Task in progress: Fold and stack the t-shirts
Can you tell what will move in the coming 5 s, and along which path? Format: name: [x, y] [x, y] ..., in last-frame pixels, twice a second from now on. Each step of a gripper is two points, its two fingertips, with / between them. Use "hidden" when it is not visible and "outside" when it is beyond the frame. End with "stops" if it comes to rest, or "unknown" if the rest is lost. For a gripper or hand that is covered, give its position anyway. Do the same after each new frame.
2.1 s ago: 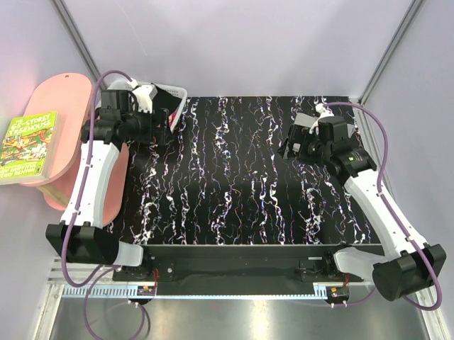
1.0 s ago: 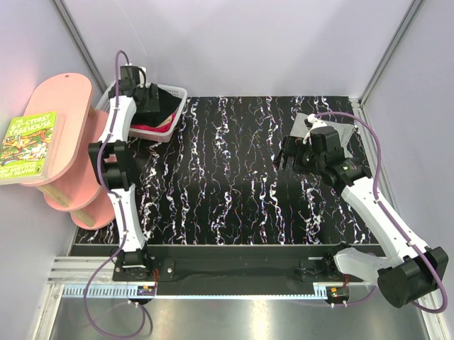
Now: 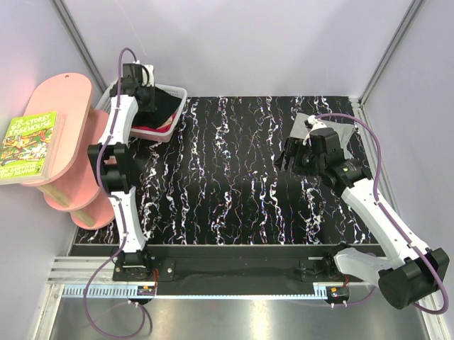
black t-shirt with daisy print: [149, 106] [189, 127] [217, 195] [221, 200] [225, 205] [229, 211] [233, 216] [235, 217] [237, 215] [239, 214] [241, 212]
robot's left gripper: [153, 109]/[153, 109] [161, 72]/[161, 72] [197, 138]/[197, 138] [226, 152]/[226, 152] [230, 175]/[236, 194] [187, 203]/[197, 215] [193, 205]/[203, 216] [195, 208]/[199, 212] [194, 196]/[194, 196] [187, 136]/[187, 136] [173, 154]/[173, 154]
robot's right gripper: [276, 163]/[295, 165] [278, 164]/[296, 166] [282, 161]/[299, 164] [284, 161]/[300, 164] [285, 160]/[304, 164] [274, 178]/[292, 181] [280, 194]/[298, 198] [284, 202]/[292, 204] [287, 188]/[287, 188] [286, 159]/[286, 159] [285, 162]/[285, 162]

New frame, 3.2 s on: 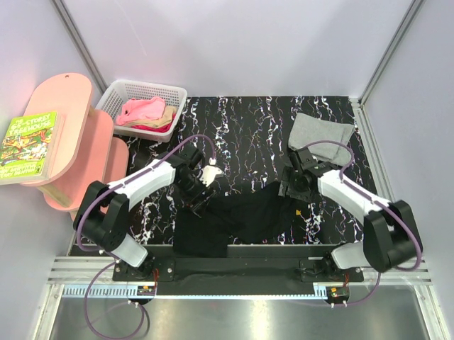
black t-shirt with daisy print: [234, 218] [236, 216] [238, 215] [240, 213] [242, 211] [243, 210] [245, 208] [247, 206] [249, 204] [251, 203] [253, 201]
robot's left gripper: [194, 205]/[202, 215] [196, 208]/[196, 208] [194, 192]/[194, 192] [179, 105]/[179, 105] [169, 183]/[169, 183] [172, 175]/[172, 175] [174, 176]/[174, 176] [172, 179]/[172, 179] [169, 182]/[169, 182] [167, 174]/[173, 180] [167, 178]/[175, 185]
robot's right gripper: [281, 196]/[299, 201] [286, 200]/[286, 200] [289, 178]/[289, 178] [283, 136]/[283, 136] [286, 201]/[286, 201] [289, 210]/[289, 210] [279, 210]/[297, 216] [283, 216]/[297, 223] [285, 207]/[286, 207] [288, 169]/[288, 169] [305, 187]/[305, 187]

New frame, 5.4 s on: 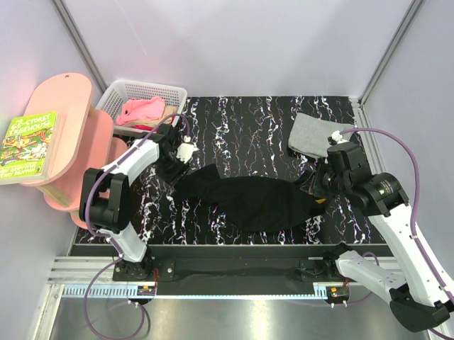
black t-shirt with daisy print: [254, 200] [251, 200] [248, 199] [246, 199] [243, 199] [240, 199] [237, 199] [235, 199] [232, 199] [229, 199] [226, 198]
robot's left gripper: [170, 183]/[177, 189] [179, 188]/[184, 192] [182, 175]/[182, 175] [148, 105]/[148, 105] [120, 121]/[120, 121] [163, 147]/[163, 147] [158, 189]/[158, 189] [161, 187]/[161, 187] [153, 198]/[153, 198] [137, 200]/[137, 200] [137, 198]/[137, 198]
robot's right gripper: [304, 187]/[304, 187] [302, 186]/[302, 186] [304, 178]/[304, 178] [335, 139]/[335, 139] [351, 167]/[351, 167] [301, 160]/[301, 160] [284, 213]/[300, 218] [271, 186]/[294, 192] [279, 207]/[302, 217] [277, 209]/[299, 218] [283, 203]/[283, 203]

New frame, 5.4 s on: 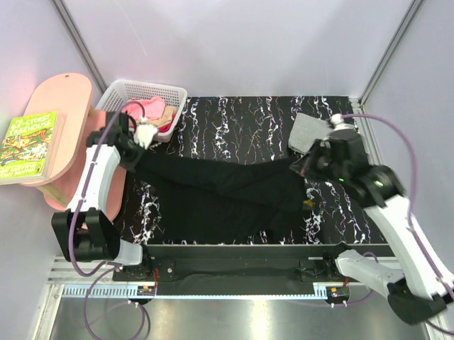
black t-shirt with daisy print: [224, 198] [224, 200] [223, 203] [223, 205] [223, 207] [222, 209] [222, 211] [221, 213] [221, 216] [221, 218] [220, 220]
robot's left gripper: [134, 168]/[134, 168] [129, 158]/[129, 158] [112, 132]/[112, 132] [107, 151]/[107, 151] [145, 163]/[145, 163] [153, 166]/[153, 166] [153, 167]/[153, 167] [152, 169]/[152, 169] [152, 170]/[152, 170] [152, 174]/[152, 174] [153, 176]/[153, 176]
robot's right gripper: [294, 166]/[294, 166] [302, 185]/[302, 185] [318, 190]/[318, 190] [309, 214]/[309, 214] [281, 199]/[300, 208] [275, 208]/[295, 215] [279, 214]/[294, 220] [286, 218]/[291, 220] [281, 180]/[281, 180] [274, 194]/[298, 198] [276, 204]/[291, 207]

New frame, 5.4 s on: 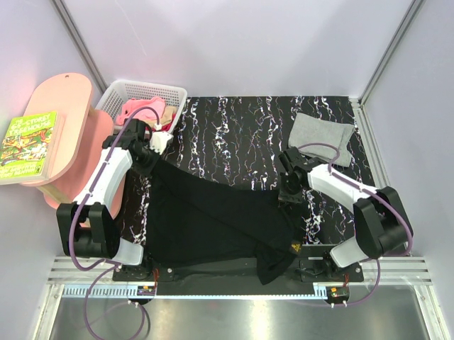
black t-shirt with daisy print: [220, 222] [221, 221] [222, 220] [223, 219] [224, 218] [225, 217] [227, 216] [228, 215] stops
robot's left gripper: [152, 175]/[152, 175] [152, 175]/[152, 175] [145, 166]/[145, 166] [150, 149]/[150, 149] [150, 146]/[150, 146] [152, 174]/[152, 174] [155, 185]/[155, 185] [157, 186]/[157, 186] [153, 185]/[154, 186] [157, 178]/[160, 180] [162, 184]/[165, 186]
robot's right gripper: [281, 205]/[281, 205] [285, 160]/[285, 160] [293, 120]/[293, 120] [293, 124]/[293, 124] [298, 125]/[298, 125] [301, 156]/[301, 156] [300, 189]/[300, 189] [299, 192]/[300, 192] [277, 174]/[299, 180] [283, 167]/[304, 173] [282, 170]/[292, 173]

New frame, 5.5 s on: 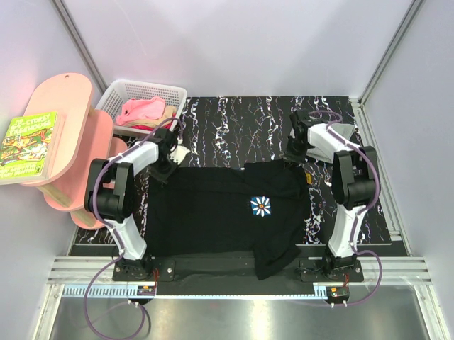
black t-shirt with daisy print: [230, 213] [228, 215] [226, 217] [229, 217] [233, 217] [233, 211] [233, 202] [232, 199] [231, 202] stops
robot's left gripper: [163, 185]/[163, 185] [162, 184]/[162, 184] [161, 184]/[161, 184] [165, 179]/[165, 179] [214, 162]/[214, 162] [146, 176]/[146, 176] [149, 164]/[149, 164] [152, 146]/[152, 146] [154, 166]/[154, 166] [151, 170]/[151, 170] [152, 171]/[152, 171]
robot's right gripper: [286, 168]/[286, 168] [290, 180]/[291, 180] [283, 205]/[291, 208] [282, 191]/[285, 192] [285, 185]/[286, 185] [290, 181]/[291, 182] [298, 164]/[298, 165] [297, 149]/[297, 150] [299, 179]/[299, 180] [288, 199]/[303, 211] [289, 178]/[304, 187]

